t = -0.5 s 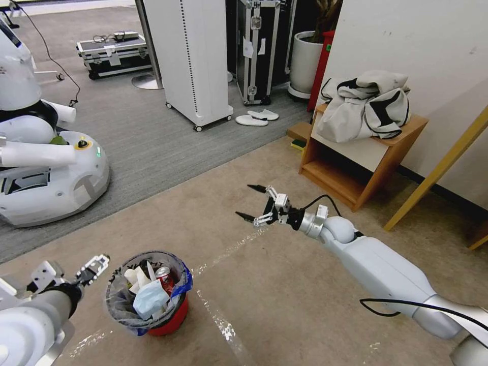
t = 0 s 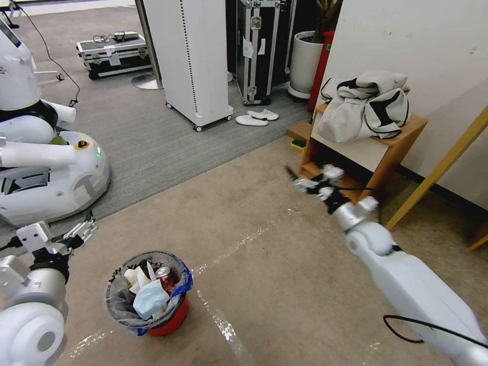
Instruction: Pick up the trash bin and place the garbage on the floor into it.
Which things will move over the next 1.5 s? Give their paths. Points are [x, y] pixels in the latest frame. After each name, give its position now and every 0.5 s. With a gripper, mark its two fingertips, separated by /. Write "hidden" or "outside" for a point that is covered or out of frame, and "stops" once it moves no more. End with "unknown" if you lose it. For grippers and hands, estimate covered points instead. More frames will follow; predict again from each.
robot's left gripper: [52, 227]/[94, 211] [70, 220]/[111, 211] [87, 216]/[125, 209] [87, 218]/[125, 210]
robot's right gripper: [320, 154]/[294, 164] [356, 169]/[326, 176] [365, 189]/[332, 200] [363, 191]/[331, 201]

